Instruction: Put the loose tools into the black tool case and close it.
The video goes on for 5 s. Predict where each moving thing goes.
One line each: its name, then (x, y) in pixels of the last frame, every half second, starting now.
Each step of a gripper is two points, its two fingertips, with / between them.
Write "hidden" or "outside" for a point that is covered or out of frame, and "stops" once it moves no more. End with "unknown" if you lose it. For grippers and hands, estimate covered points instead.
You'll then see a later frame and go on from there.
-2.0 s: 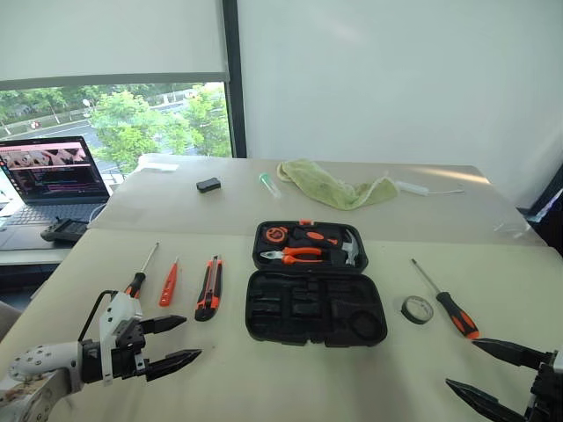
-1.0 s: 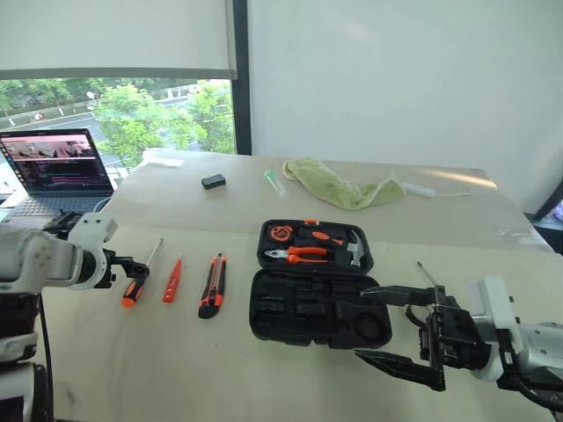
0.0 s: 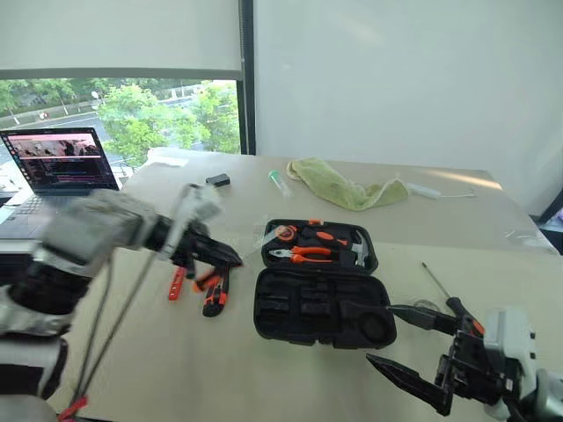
orange and black screwdriver: (230, 264) (295, 272) (298, 275) (301, 276) (304, 277) (304, 277) (301, 280) (301, 280) (300, 280) (297, 279) (295, 279)
orange and black screwdriver: (457, 305) (452, 302) (454, 303) (456, 304) (457, 304) (457, 304) (457, 304) (457, 304) (455, 297) (450, 279) (413, 246)
orange voltage tester pen: (179, 278) hidden hidden hidden hidden (179, 278) (179, 281) (179, 281) (179, 281) hidden (167, 282)
roll of black tape: (426, 312) (421, 309) (423, 310) (425, 311) (427, 311) (427, 311) (423, 311) (425, 312) (424, 312) (421, 309) (415, 307)
black tool case: (323, 285) (318, 284) (319, 283) (320, 282) (321, 281) (321, 281) (321, 281) (321, 281) (320, 281) (317, 281) (311, 280)
left gripper: (238, 256)/(243, 265) (289, 268)/(295, 275) (291, 262)/(295, 271) (291, 253)/(294, 263) (306, 256)/(309, 264) (320, 272)/(319, 277) (315, 278)/(314, 283) (300, 261)/(307, 293) (293, 262)/(300, 302) (287, 260)/(296, 297) (272, 264)/(282, 299)
right gripper: (386, 308)/(366, 355) (418, 321)/(392, 366) (418, 322)/(390, 367) (418, 323)/(389, 367) (418, 324)/(388, 367) (419, 321)/(389, 364) (428, 309)/(391, 345) (443, 302)/(430, 315) (450, 290)/(444, 295) (445, 273)/(440, 280) (415, 245)/(409, 255)

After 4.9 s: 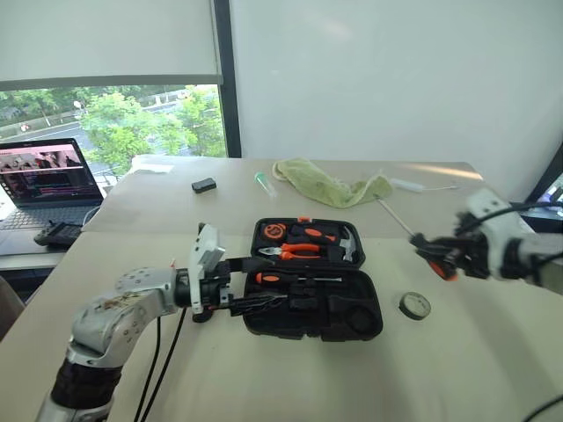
orange and black screwdriver: (421, 243) (381, 262) (341, 281) (325, 288) (325, 288) (325, 288) (324, 289) (321, 290) (319, 290) (325, 289) (325, 289)
left gripper: (275, 263)/(287, 297) (256, 270)/(265, 306) (237, 277)/(243, 314) (229, 281)/(234, 319) (228, 283)/(233, 322) (226, 285)/(232, 325) (227, 284)/(233, 324) (227, 282)/(235, 321) (225, 277)/(234, 314) (195, 258)/(218, 280) (199, 272)/(208, 275)
right gripper: (422, 242)/(416, 251) (387, 259)/(382, 269) (353, 276)/(348, 287) (338, 282)/(334, 295) (335, 281)/(332, 297) (333, 279)/(330, 299) (318, 283)/(323, 298) (311, 282)/(316, 293) (305, 283)/(310, 291) (339, 264)/(325, 298) (355, 285)/(343, 340)

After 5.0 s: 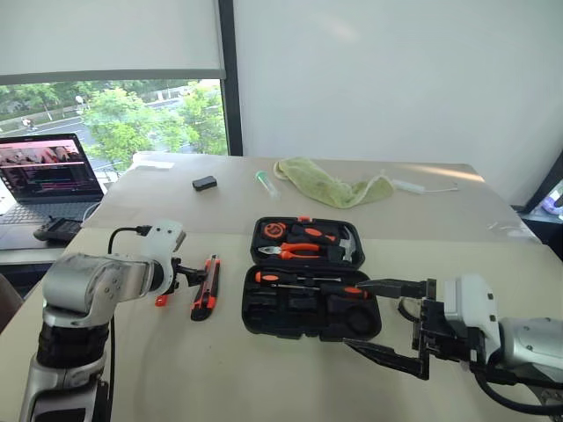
orange voltage tester pen: (166, 284) (172, 282) (203, 262) (274, 285) (289, 293) stops
left gripper: (199, 272)/(208, 275) (178, 275)/(186, 280) (204, 258)/(208, 264) (269, 281)/(273, 289) (282, 289)/(287, 298) (283, 289)/(287, 299) (288, 281)/(290, 291) (294, 273)/(294, 281) (305, 279)/(304, 286) (304, 291)/(302, 297) (294, 277)/(293, 284)
right gripper: (355, 285)/(343, 340) (357, 285)/(346, 343) (367, 288)/(351, 341) (393, 306)/(369, 355) (408, 319)/(380, 366) (411, 319)/(382, 367) (411, 316)/(382, 364) (409, 313)/(381, 360) (411, 316)/(382, 363) stops

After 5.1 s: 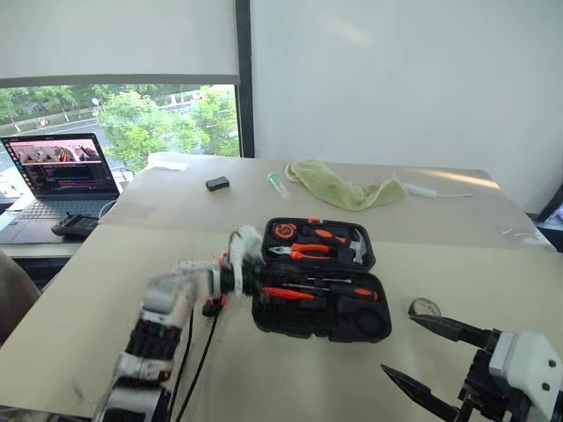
left gripper: (291, 273)/(291, 280) (262, 243)/(260, 248) (277, 256)/(275, 262) (289, 261)/(287, 267) (297, 266)/(296, 272) (297, 287)/(296, 292) (296, 295)/(295, 302) (286, 274)/(285, 279) (278, 290)/(278, 295) (245, 245)/(252, 251) (216, 279)/(224, 282)
right gripper: (409, 316)/(380, 365) (404, 308)/(376, 357) (403, 308)/(375, 357) (402, 310)/(374, 357) (399, 311)/(371, 358) (400, 314)/(371, 360) (402, 318)/(374, 367) (404, 312)/(375, 360) (402, 313)/(374, 362) (395, 305)/(369, 356) (381, 302)/(361, 352)

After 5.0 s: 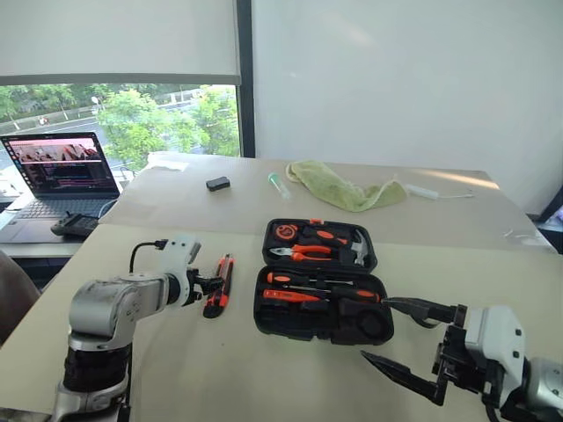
orange and black utility knife: (219, 287) (221, 287) (256, 229) (308, 305) (306, 316) (307, 317) (306, 319) (304, 320) (307, 321) (302, 321) (301, 320)
left gripper: (216, 279)/(224, 282) (220, 287)/(236, 288) (253, 223)/(267, 232) (291, 302)/(298, 315) (286, 309)/(292, 325) (290, 309)/(297, 327) (304, 311)/(309, 334) (322, 309)/(320, 315) (324, 305)/(322, 311) (300, 297)/(298, 308) (291, 280)/(295, 312)
right gripper: (381, 302)/(361, 352) (384, 303)/(364, 354) (391, 308)/(367, 355) (412, 323)/(383, 367) (424, 330)/(395, 376) (448, 330)/(426, 382) (449, 320)/(431, 375) (440, 319)/(421, 375) (445, 321)/(424, 375) (445, 307)/(410, 338) (437, 310)/(414, 332)

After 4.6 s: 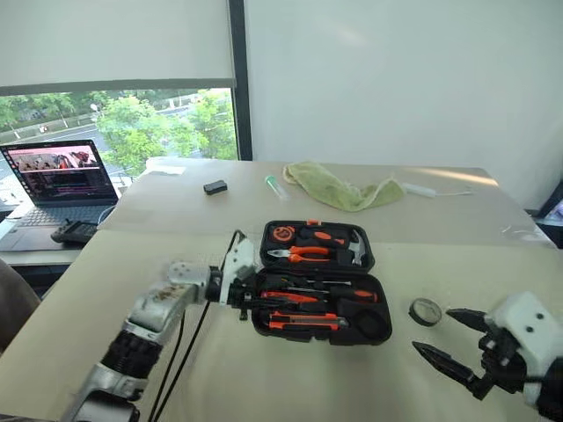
roll of black tape: (425, 312) (418, 307) (411, 302) (407, 300) (406, 302) (383, 310) (377, 315) (372, 321) stops
left gripper: (289, 281)/(292, 304) (292, 280)/(296, 314) (294, 279)/(299, 322) (293, 279)/(299, 323) (291, 278)/(299, 322) (284, 283)/(292, 328) (280, 281)/(288, 323) (276, 278)/(284, 317) (265, 261)/(280, 286) (257, 241)/(275, 251) (267, 231)/(267, 245)
right gripper: (446, 312)/(412, 343) (434, 309)/(415, 329) (425, 306)/(417, 318) (422, 303)/(414, 316) (403, 296)/(395, 309) (377, 306)/(370, 317) (368, 302)/(362, 310) (358, 299)/(355, 304) (354, 276)/(348, 280) (356, 238)/(345, 243) (360, 230)/(351, 232)

